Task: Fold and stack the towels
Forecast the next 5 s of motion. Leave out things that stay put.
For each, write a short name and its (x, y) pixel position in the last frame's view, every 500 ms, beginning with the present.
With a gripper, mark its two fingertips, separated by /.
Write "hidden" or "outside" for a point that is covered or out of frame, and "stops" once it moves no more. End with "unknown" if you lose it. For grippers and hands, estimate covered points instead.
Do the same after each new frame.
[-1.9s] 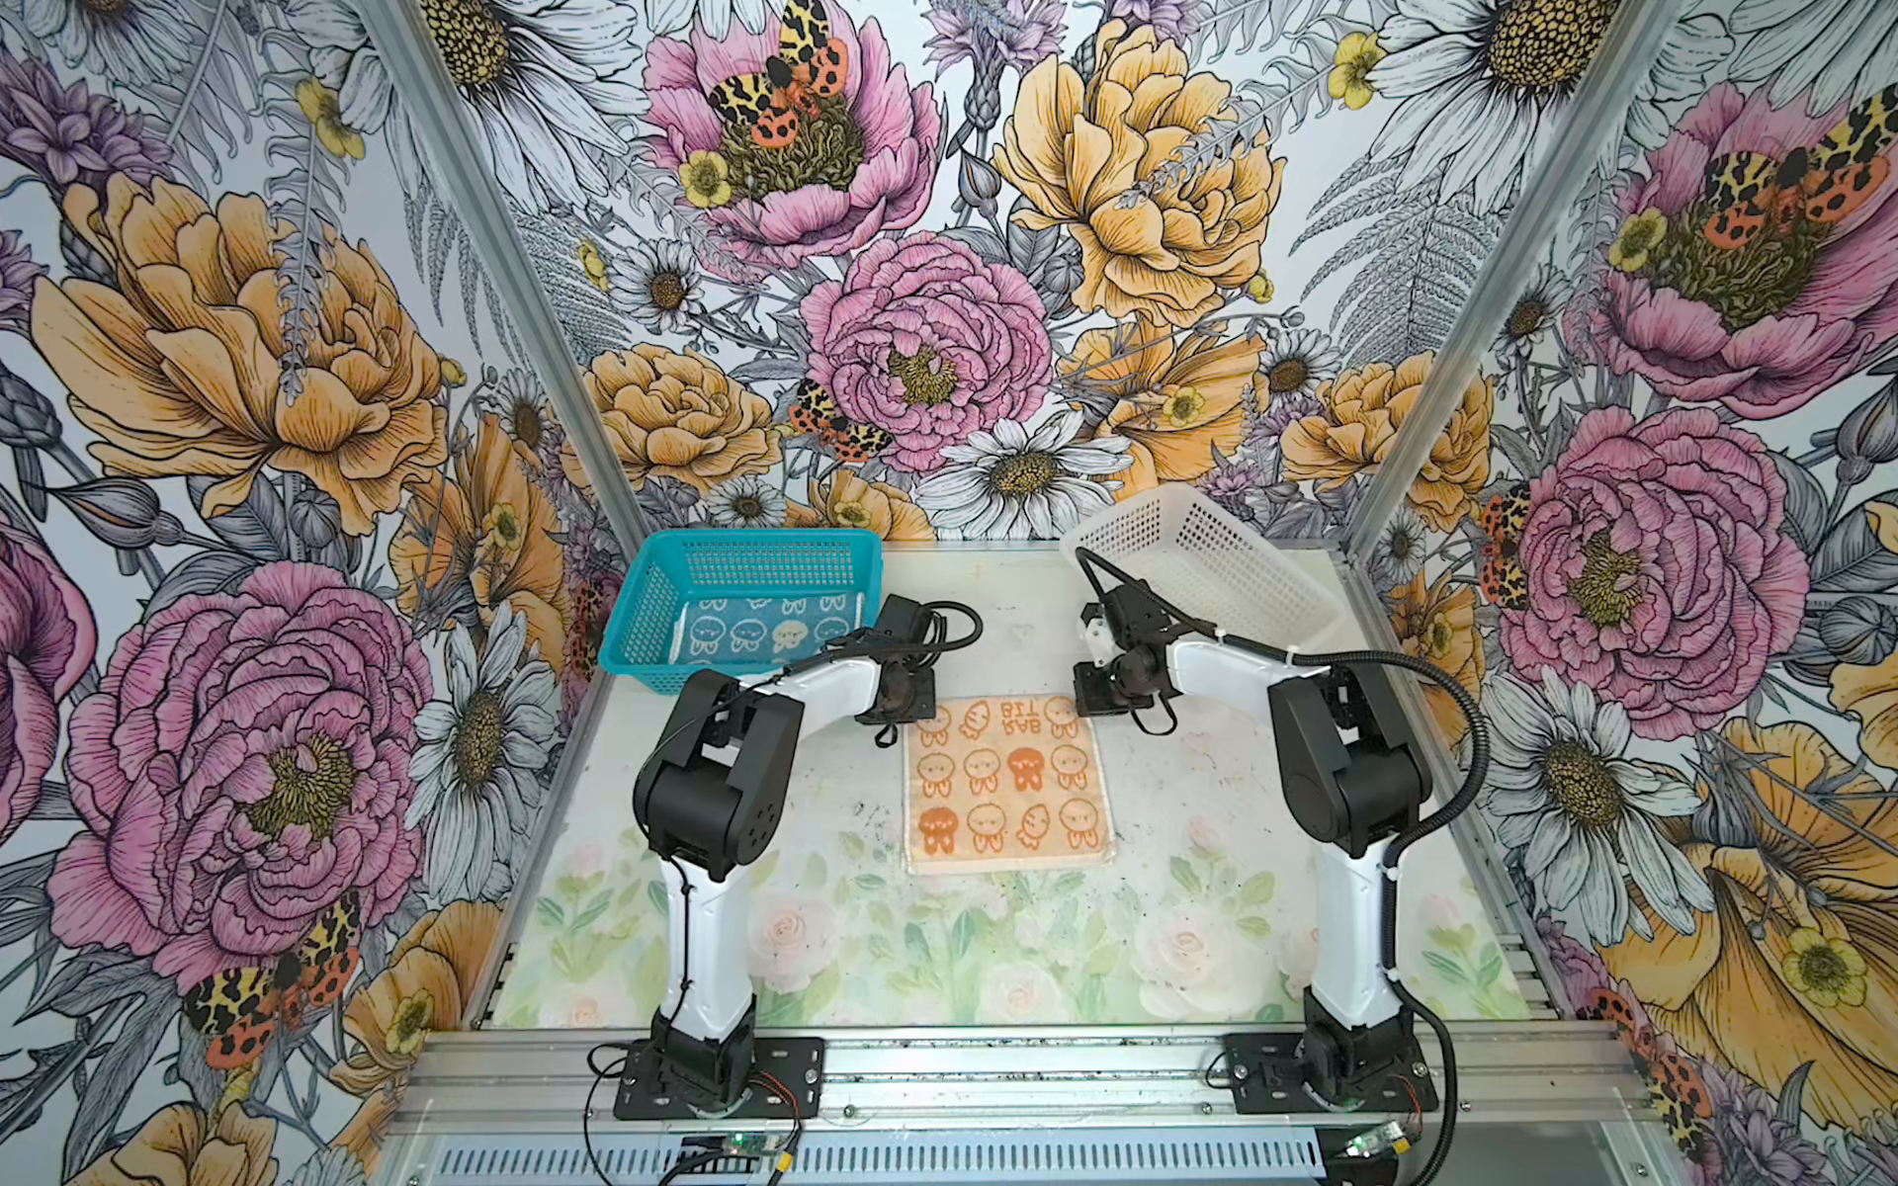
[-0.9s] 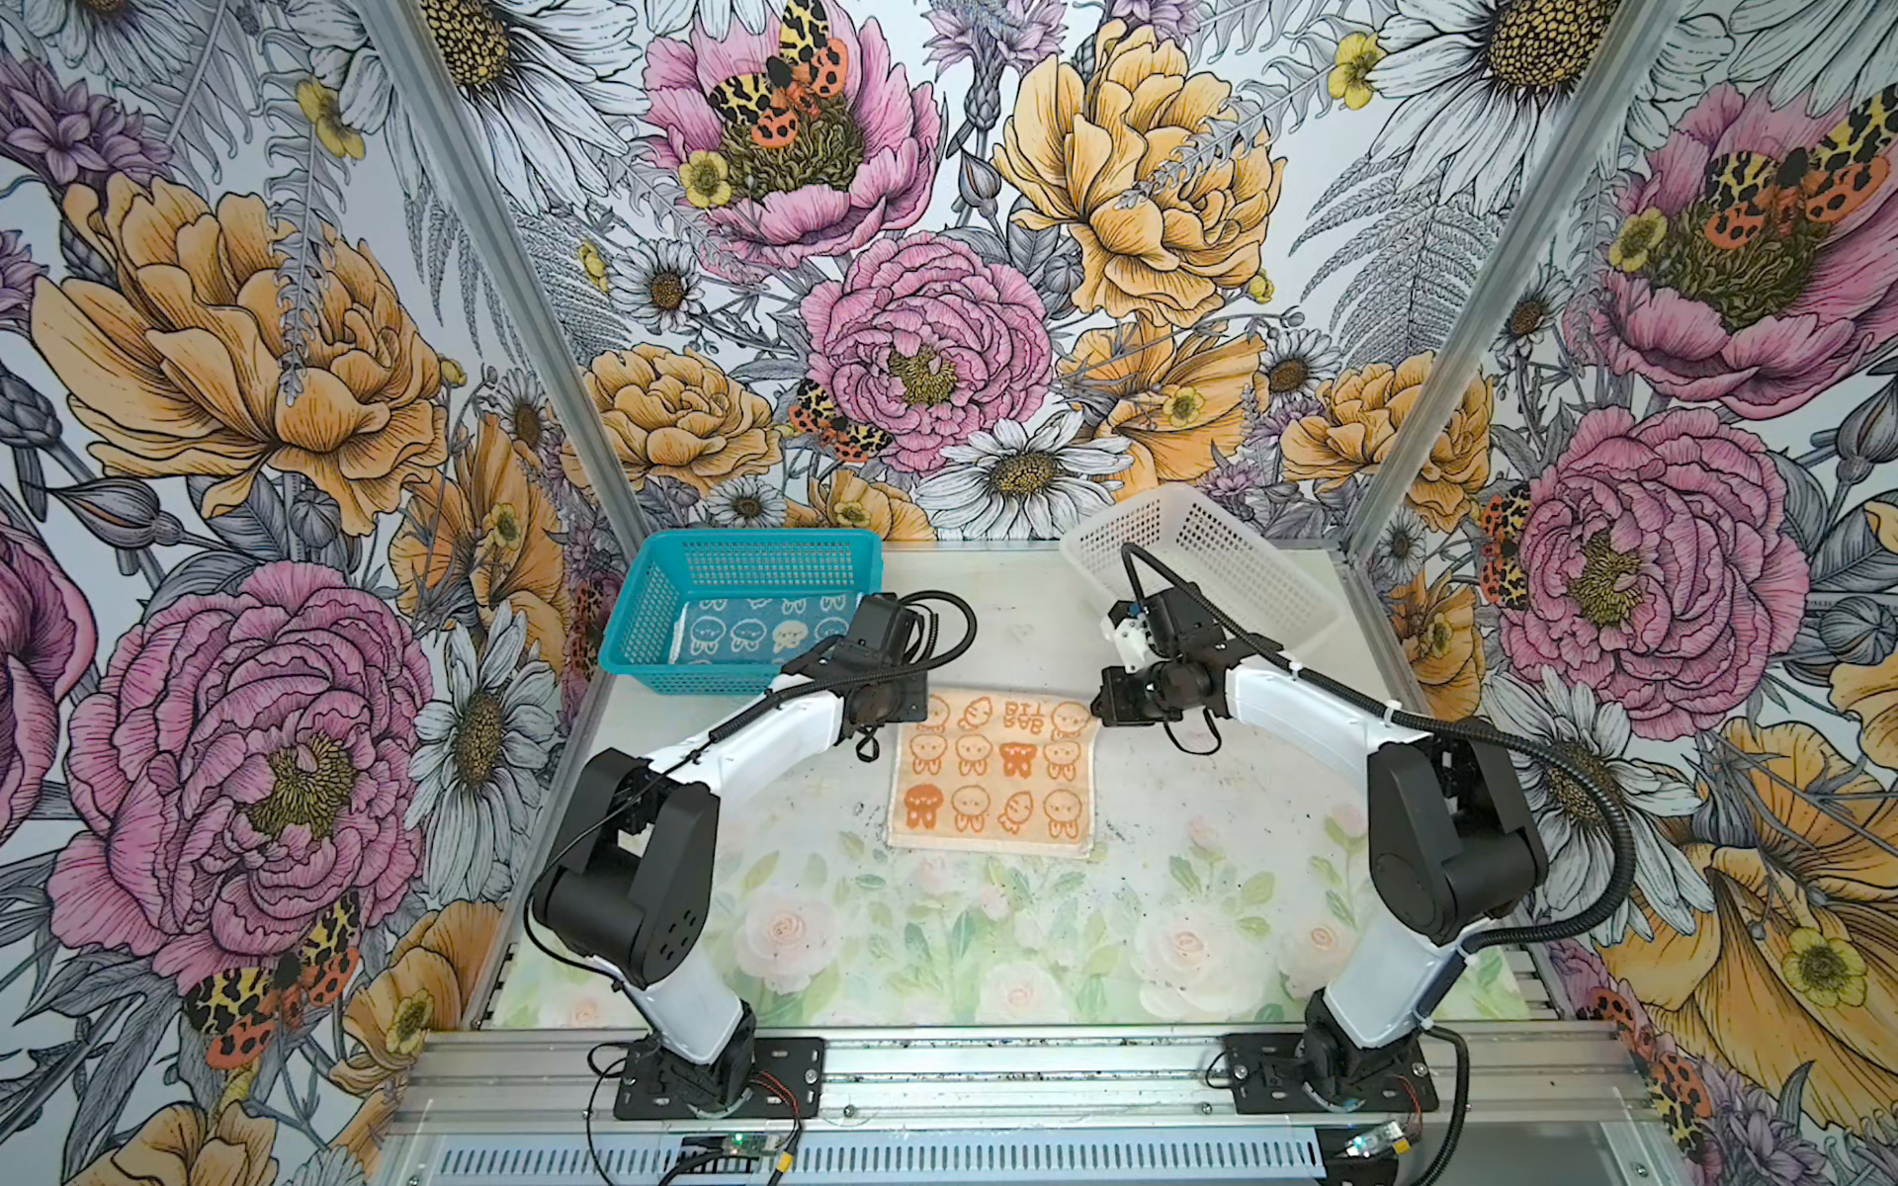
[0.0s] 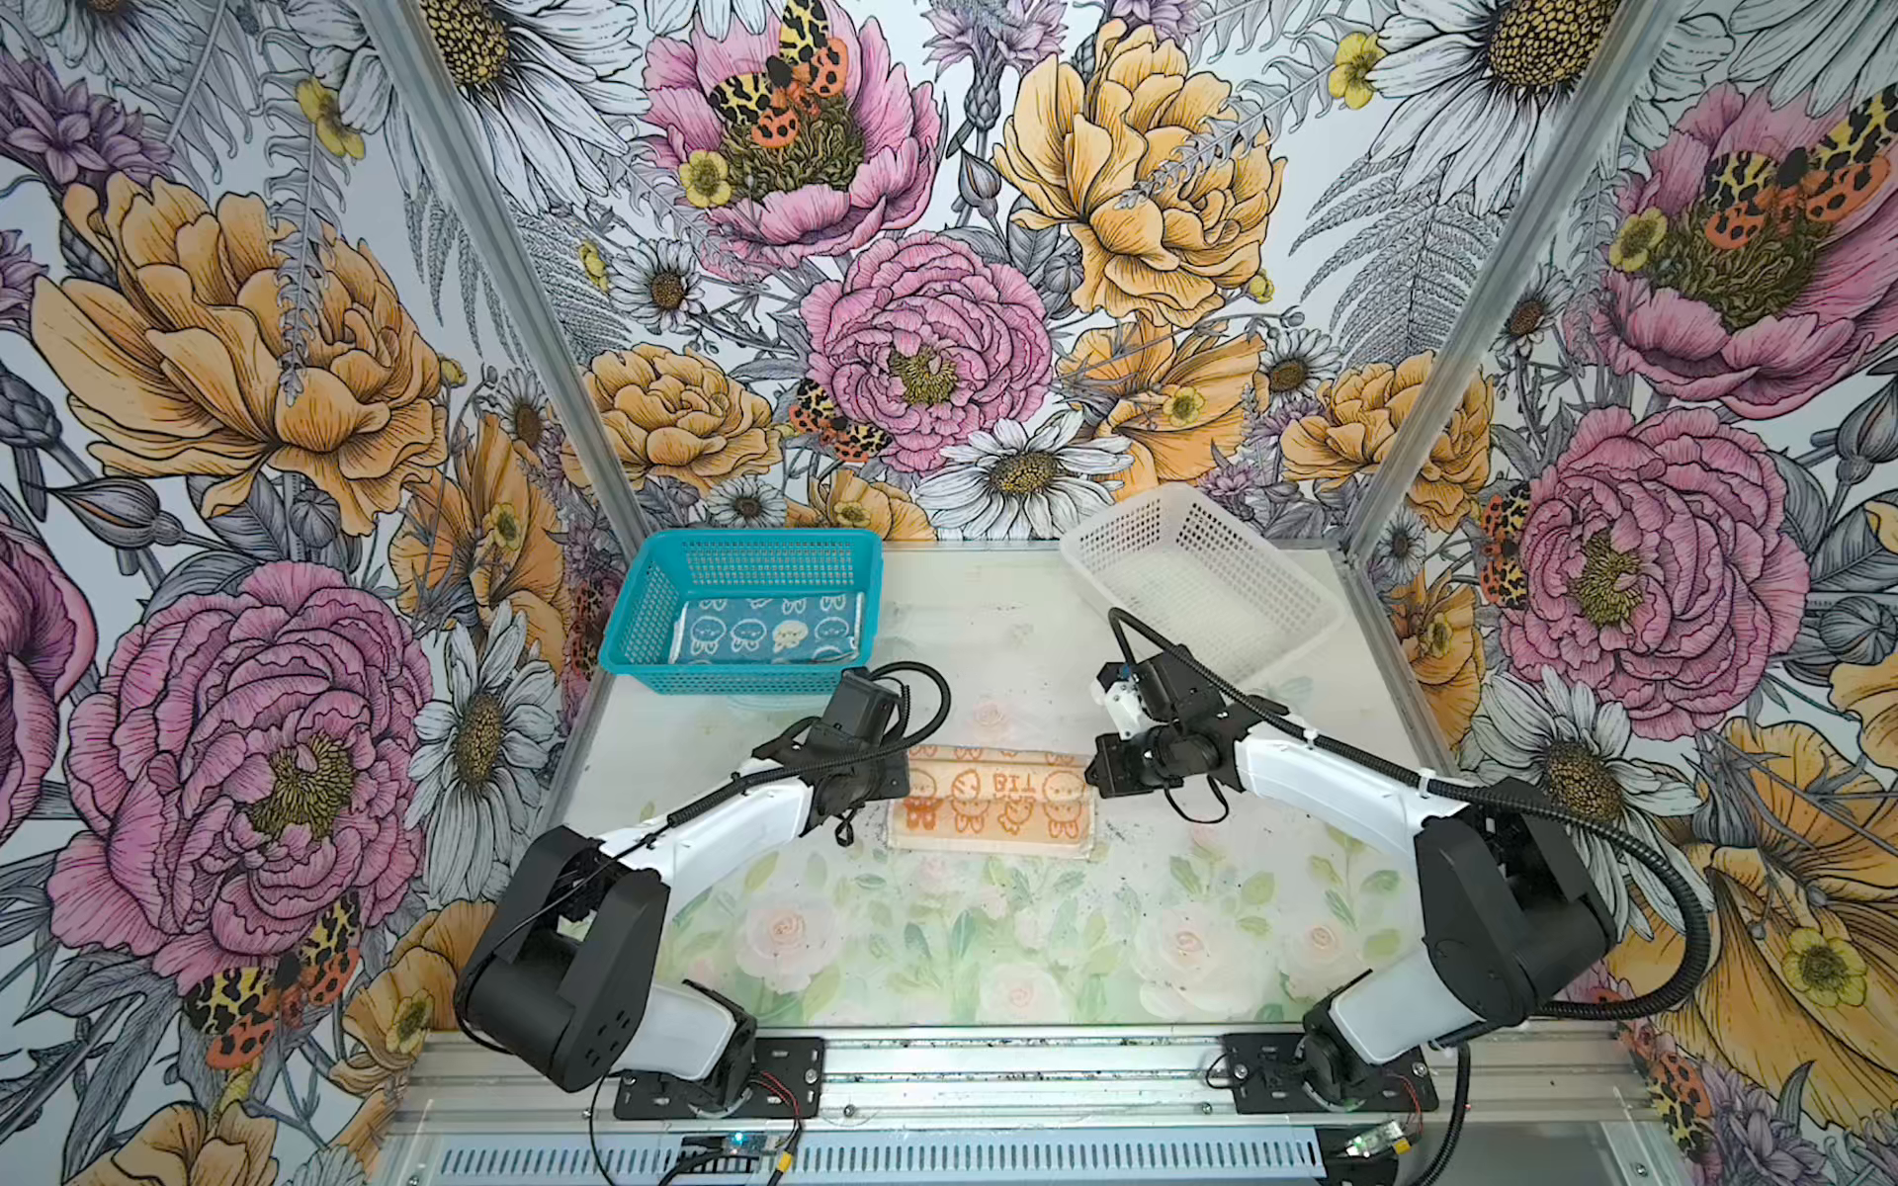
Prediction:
orange patterned towel: (991, 798) (993, 804) (993, 804) (993, 804) (993, 804) (993, 804) (997, 804) (994, 796) (908, 676) (833, 620) (782, 626)
left gripper: (896, 786)/(905, 786) (899, 821)/(907, 821) (934, 780)/(934, 747) (949, 807)/(943, 770) (937, 793)/(928, 753) (934, 793)/(931, 755) (935, 800)/(937, 779) (923, 776)/(931, 770) (860, 660)/(871, 656) (785, 616)/(797, 613) (733, 624)/(745, 621)
right gripper: (1088, 780)/(1088, 771) (1091, 821)/(1091, 812) (1071, 812)/(1074, 780) (1043, 836)/(1055, 799) (1043, 827)/(1050, 790) (1052, 822)/(1055, 787) (1046, 822)/(1049, 788) (1041, 808)/(1044, 775) (1026, 738)/(1029, 705) (1004, 709)/(1009, 676) (991, 711)/(997, 678)

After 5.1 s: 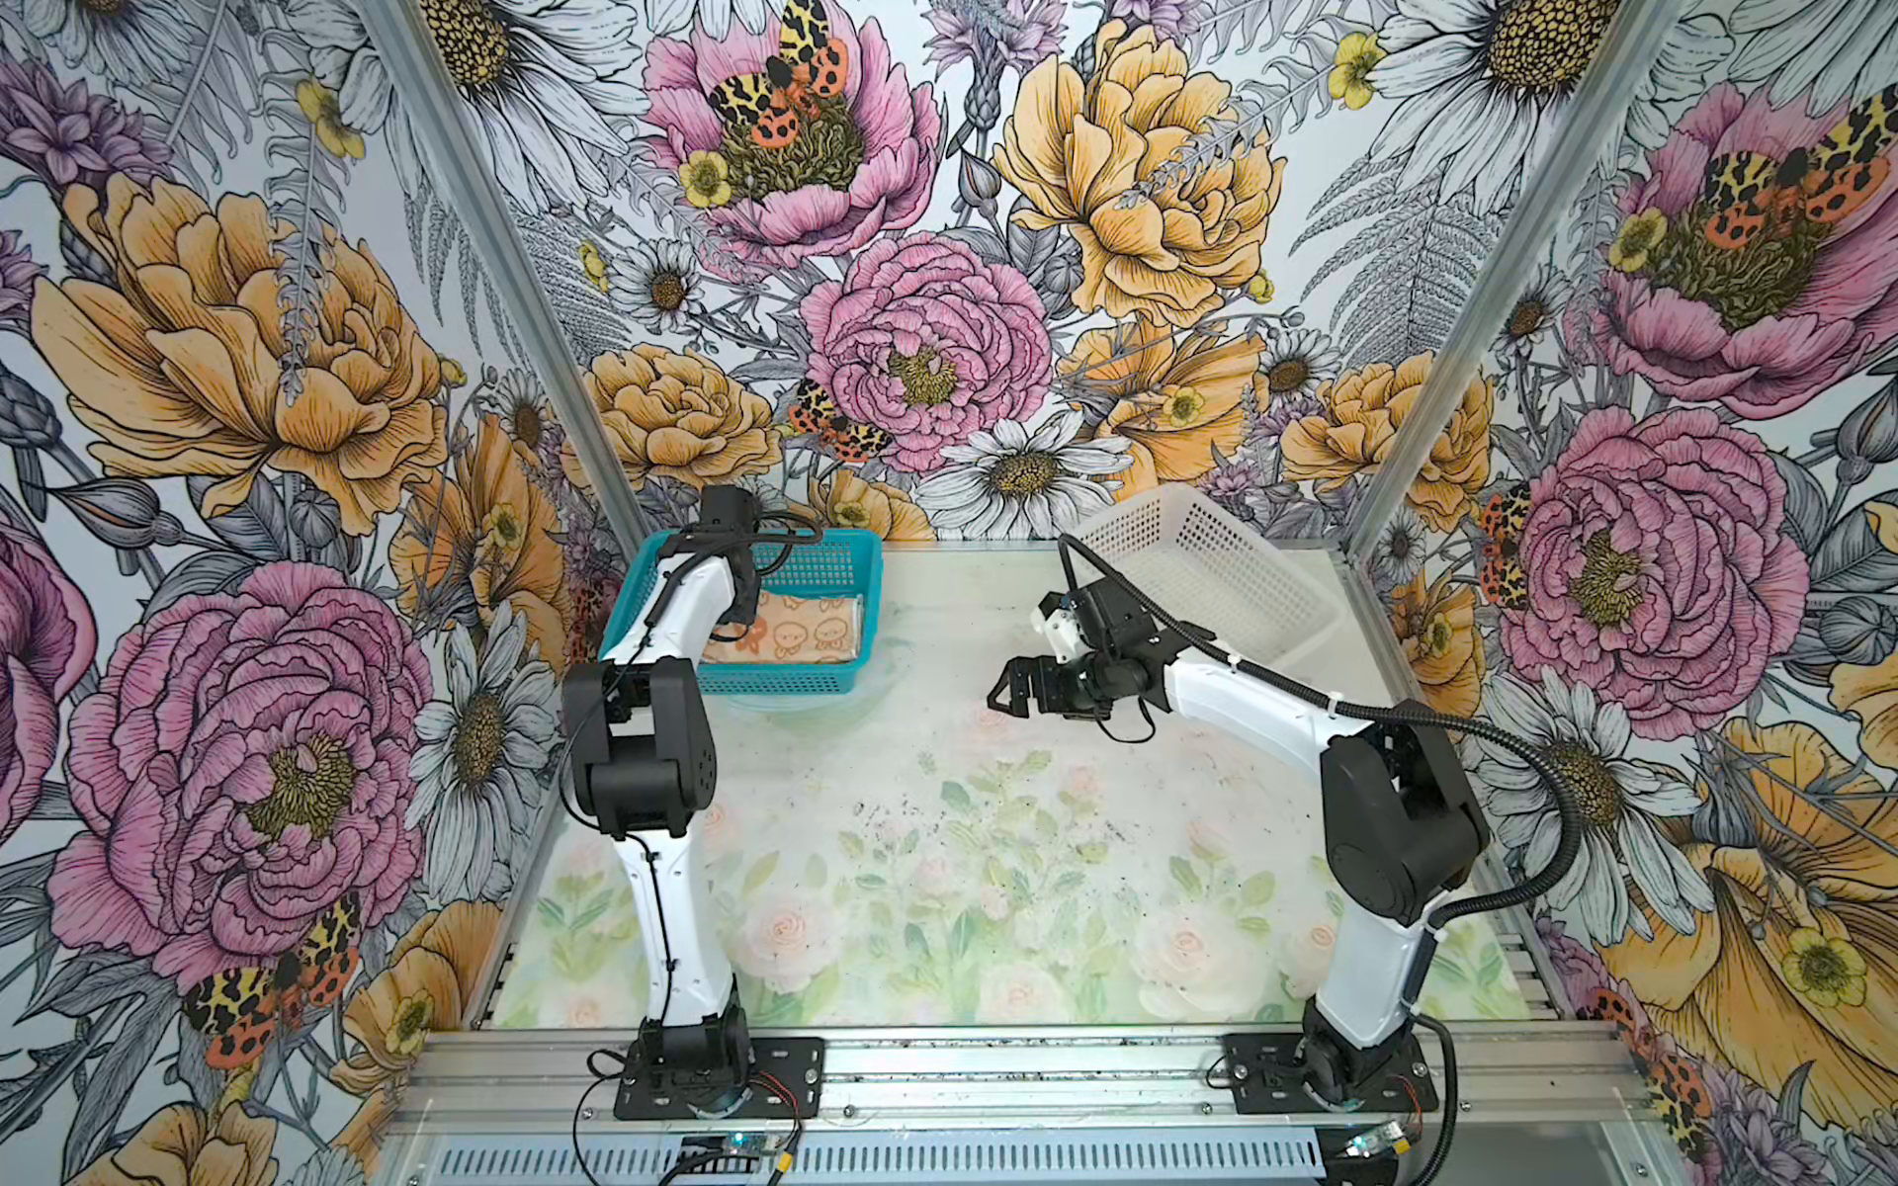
white plastic basket: (1198, 584) (1198, 584) (1198, 584) (1198, 584) (1196, 584) (1236, 611) (1106, 607) (1068, 612) stops
left gripper: (727, 626)/(739, 623) (709, 617)/(721, 614) (715, 626)/(747, 623) (817, 620)/(855, 617) (933, 658)/(972, 655) (937, 676)/(978, 673) (875, 691)/(919, 690) (817, 710)/(867, 708) (724, 722)/(793, 714) (691, 715)/(768, 706) (703, 697)/(777, 688)
right gripper: (991, 712)/(996, 679) (985, 703)/(991, 670) (1002, 697)/(1008, 664) (1107, 652)/(1108, 609) (1141, 662)/(1139, 622) (1140, 662)/(1137, 623) (1016, 654)/(1015, 613) (956, 643)/(963, 601) (1131, 631)/(1145, 587) (1225, 705)/(1340, 717) (1248, 709)/(1352, 715)

